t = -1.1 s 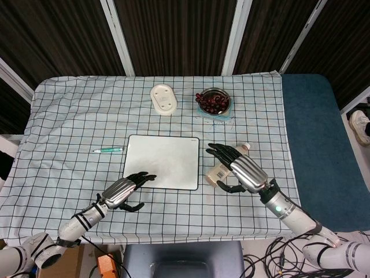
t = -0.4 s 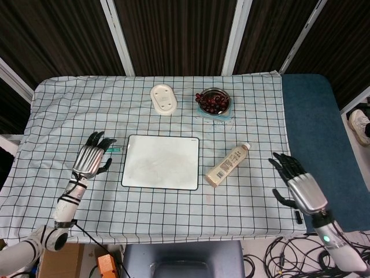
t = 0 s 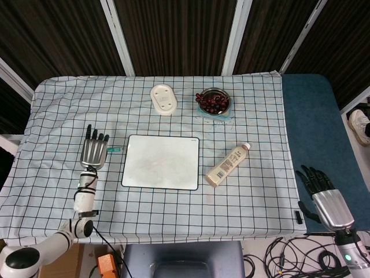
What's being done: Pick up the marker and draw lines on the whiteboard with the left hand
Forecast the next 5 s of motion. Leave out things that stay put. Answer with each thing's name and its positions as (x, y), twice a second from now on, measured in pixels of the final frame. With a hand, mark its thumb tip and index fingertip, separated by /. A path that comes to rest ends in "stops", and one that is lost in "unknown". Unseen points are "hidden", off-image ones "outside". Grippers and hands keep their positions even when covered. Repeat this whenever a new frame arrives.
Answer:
green and white marker: (108, 150) (108, 150) (108, 150) (108, 151) (109, 151) (119, 149) (148, 160) (157, 165) (156, 166) (150, 165) (154, 167)
left robot hand: (106, 152)/(108, 136) (112, 153)/(113, 139) (111, 153)/(112, 140) (112, 153)/(114, 142) (113, 152)/(114, 141) (120, 151)/(120, 140) (150, 162)/(151, 153) (159, 167)/(160, 158) (158, 168)/(159, 160) (151, 167)/(152, 159) (155, 169)/(156, 160)

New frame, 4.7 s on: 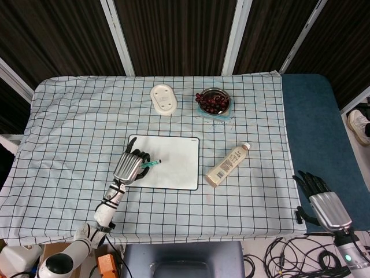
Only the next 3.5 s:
green and white marker: (146, 164) (159, 169) (160, 170) (153, 169) (144, 165) (109, 160) (89, 156) (91, 153)
left robot hand: (148, 167)/(149, 158) (160, 170)/(161, 162) (161, 173)/(162, 164) (154, 171)/(155, 163) (145, 167)/(146, 158) (110, 163)/(110, 153) (88, 163)/(90, 149) (73, 188)/(71, 163)

